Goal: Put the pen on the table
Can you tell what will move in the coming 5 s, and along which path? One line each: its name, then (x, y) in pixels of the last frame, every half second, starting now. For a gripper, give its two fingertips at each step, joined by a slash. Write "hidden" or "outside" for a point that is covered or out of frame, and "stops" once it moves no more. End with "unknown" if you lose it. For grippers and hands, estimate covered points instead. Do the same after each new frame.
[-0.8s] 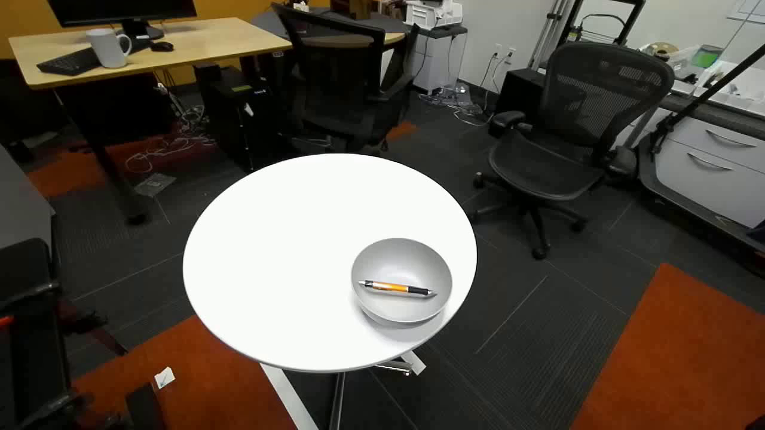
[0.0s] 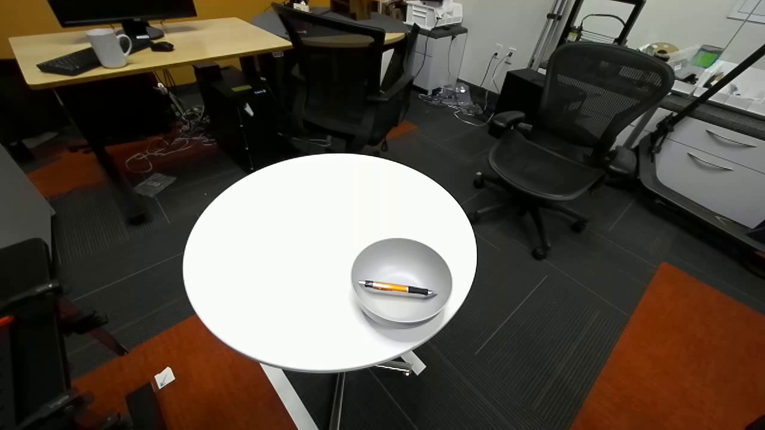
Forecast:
gripper: outside (160, 29)/outside (298, 116)/(296, 73) (357, 186)/(354, 143) (376, 246)/(373, 202) (375, 251)/(372, 208) (380, 261)/(377, 219) (401, 288)/(401, 247) (413, 305)/(412, 264) (416, 306)/(415, 282) (419, 298)/(419, 292)

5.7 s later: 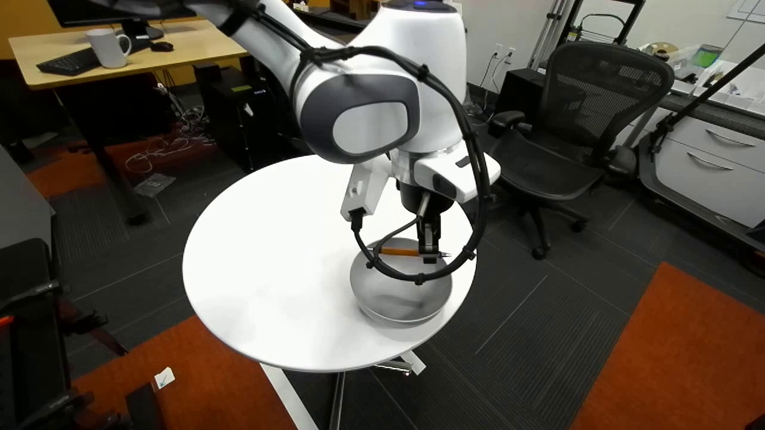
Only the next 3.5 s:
orange and black pen: (410, 252) (370, 230) (322, 225) (285, 222) (264, 213) (251, 205) (250, 206) (253, 213)
gripper: (431, 262)/(431, 256) (398, 232)/(399, 227) (340, 232)/(341, 226) (302, 230)/(304, 225) (283, 216)/(284, 212) (271, 210)/(272, 206) (270, 209)/(271, 205) (266, 215)/(268, 201)

